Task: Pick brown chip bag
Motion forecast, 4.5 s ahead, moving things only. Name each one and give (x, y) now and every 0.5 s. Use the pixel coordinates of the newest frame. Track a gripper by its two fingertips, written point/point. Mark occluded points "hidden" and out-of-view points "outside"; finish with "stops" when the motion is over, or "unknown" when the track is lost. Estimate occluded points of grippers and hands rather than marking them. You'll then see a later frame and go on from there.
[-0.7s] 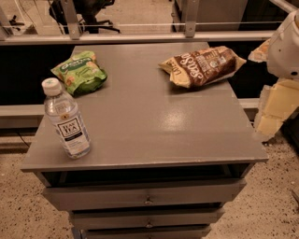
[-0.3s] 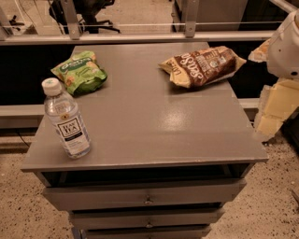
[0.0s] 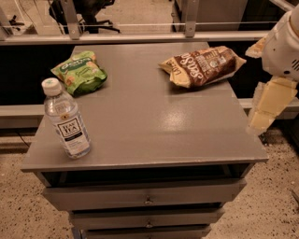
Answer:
brown chip bag: (202, 67) (202, 67) (202, 67) (202, 67) (202, 67) (202, 67) (203, 68) (202, 68) (194, 61) (179, 49)
robot gripper: (251, 133)/(247, 53) (239, 109)/(247, 36) (226, 89)/(241, 25) (213, 76)/(231, 20) (203, 75)/(220, 26) (197, 75)/(212, 35) (197, 72)/(206, 46) (196, 67)/(201, 53) (192, 56)/(197, 42) (180, 42)/(186, 24)

